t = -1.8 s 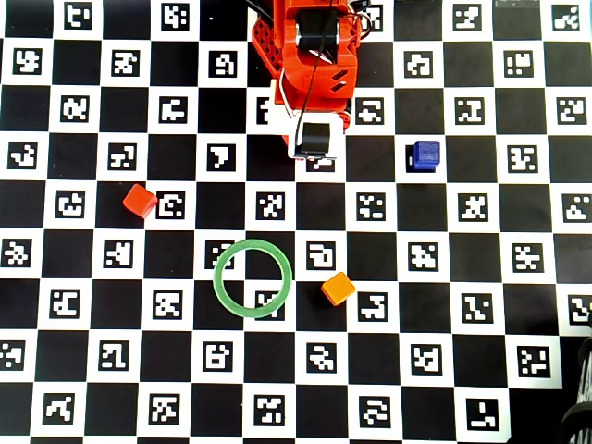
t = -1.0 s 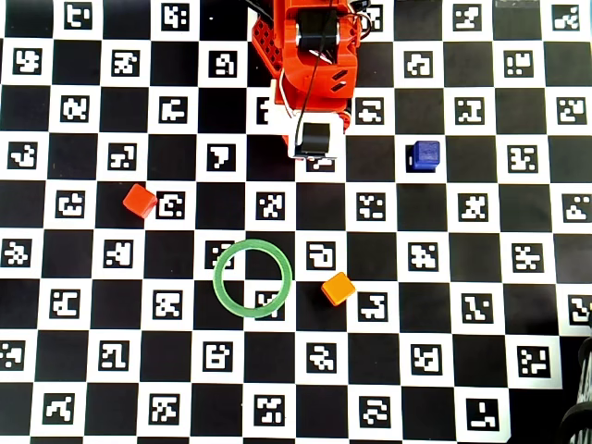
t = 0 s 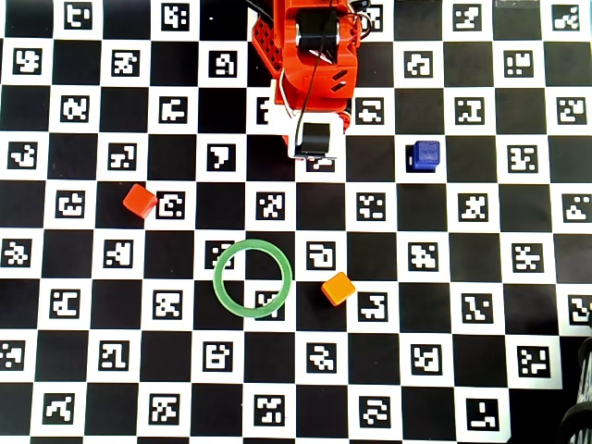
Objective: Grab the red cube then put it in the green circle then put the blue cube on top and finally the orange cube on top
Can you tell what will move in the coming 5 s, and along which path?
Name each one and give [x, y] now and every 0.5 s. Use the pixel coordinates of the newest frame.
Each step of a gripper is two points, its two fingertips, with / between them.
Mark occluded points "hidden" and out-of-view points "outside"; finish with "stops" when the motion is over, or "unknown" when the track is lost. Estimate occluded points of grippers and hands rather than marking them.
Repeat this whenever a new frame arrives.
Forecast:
red robot gripper: [316, 130]/[309, 130] [315, 135]/[308, 134] [314, 141]/[308, 139] [313, 148]/[307, 144] [277, 166]/[272, 147] [197, 196]/[195, 155] [152, 221]/[149, 171] [146, 230]/[142, 179] [144, 237]/[140, 183] [139, 242]/[140, 185] [129, 242]/[141, 186]

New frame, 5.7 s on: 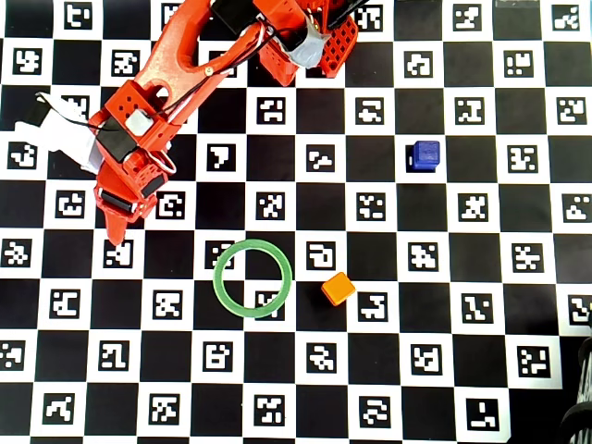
red robot gripper: [116, 243]/[142, 187] [115, 235]/[145, 188] [126, 221]/[146, 189] [137, 216]/[149, 194] [162, 235]/[170, 211] [253, 280]/[252, 255] [252, 290]/[252, 265] stops

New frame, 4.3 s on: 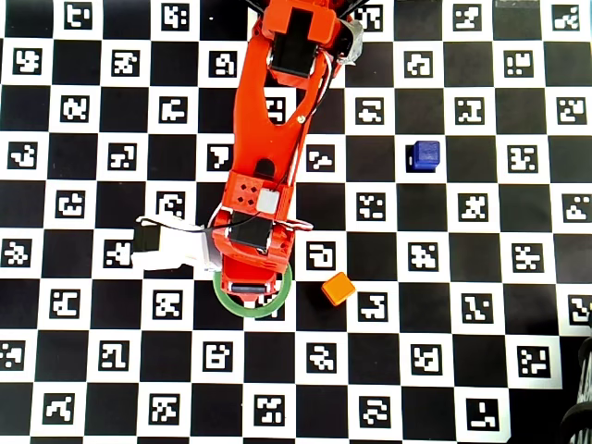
red robot gripper: [252, 290]/[253, 265] [252, 293]/[253, 264] [244, 307]/[250, 261] [250, 295]/[256, 239] [306, 262]/[309, 206] [388, 230]/[385, 175] [452, 197]/[446, 144] [451, 195]/[444, 142] [450, 192]/[443, 140] [443, 194]/[437, 141] [432, 198]/[429, 142]

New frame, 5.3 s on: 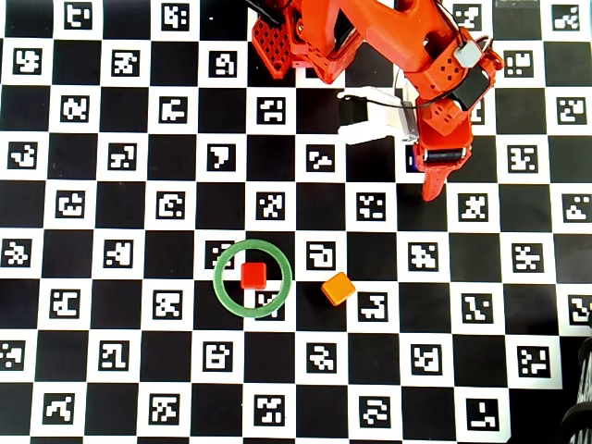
blue cube: [426, 155] [426, 155] [426, 155] [421, 169] hidden hidden hidden hidden hidden hidden hidden
red robot gripper: [427, 200]/[425, 143] [430, 183]/[425, 143] [429, 171]/[425, 143] [425, 185]/[421, 159] [361, 230]/[359, 203] [287, 273]/[287, 246] [259, 290]/[260, 263] [254, 292]/[255, 265] [253, 291]/[253, 264] stops

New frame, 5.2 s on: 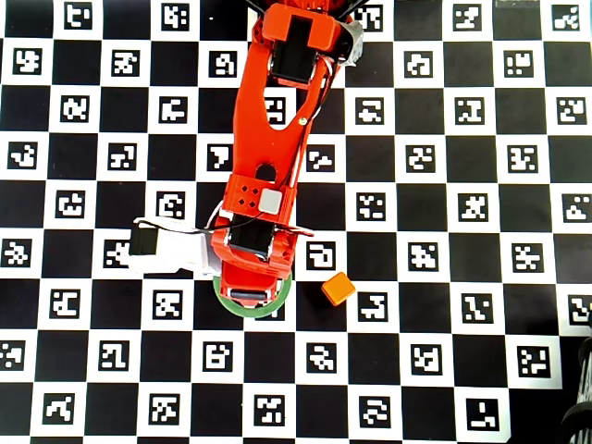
red robot gripper: [251, 287]/[253, 260] [251, 286]/[253, 259] [252, 288]/[253, 258] [254, 297]/[257, 255] [255, 306]/[260, 252] [316, 307]/[323, 250] [345, 331]/[352, 272] [343, 332]/[347, 272] [350, 332]/[344, 273] [357, 333]/[341, 274] [364, 333]/[338, 275]

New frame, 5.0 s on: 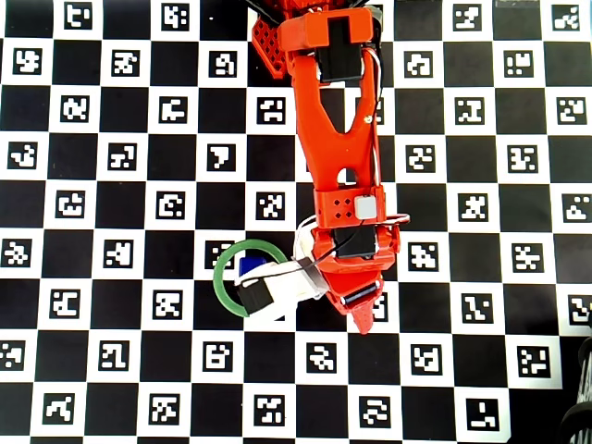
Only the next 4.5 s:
red robot gripper: [364, 333]/[338, 275] [376, 327]/[334, 276] [365, 316]/[333, 276] [353, 306]/[332, 277] [335, 298]/[323, 276] [305, 295]/[299, 271] [274, 292]/[275, 266] [263, 292]/[264, 265] stops

